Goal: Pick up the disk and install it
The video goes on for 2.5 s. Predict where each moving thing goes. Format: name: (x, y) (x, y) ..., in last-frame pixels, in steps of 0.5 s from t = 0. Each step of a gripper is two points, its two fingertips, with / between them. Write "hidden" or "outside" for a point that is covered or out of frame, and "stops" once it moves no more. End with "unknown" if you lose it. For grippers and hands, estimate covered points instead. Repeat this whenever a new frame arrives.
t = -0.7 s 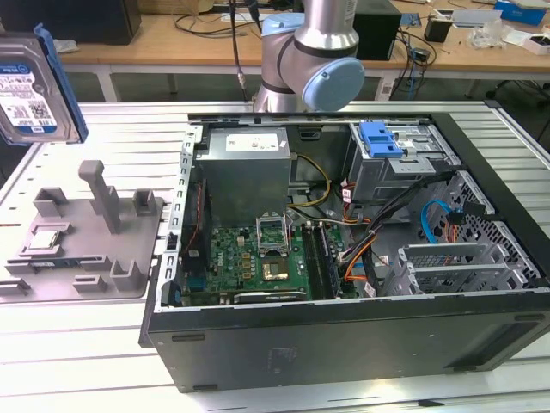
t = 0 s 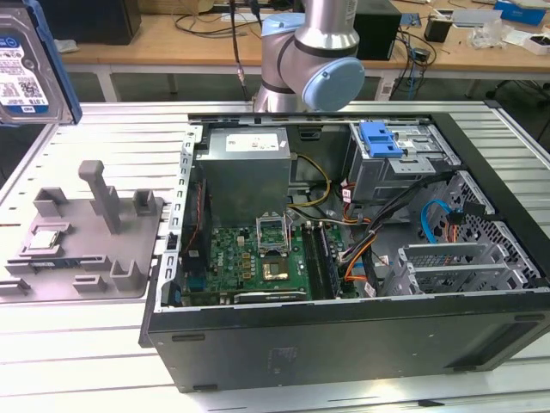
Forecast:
hard disk in blue caddy: (15, 65) (14, 62) (19, 61) (34, 64) (49, 67) (64, 69)
gripper: outside outside outside outside (9, 30)/outside (35, 34)/(26, 44)

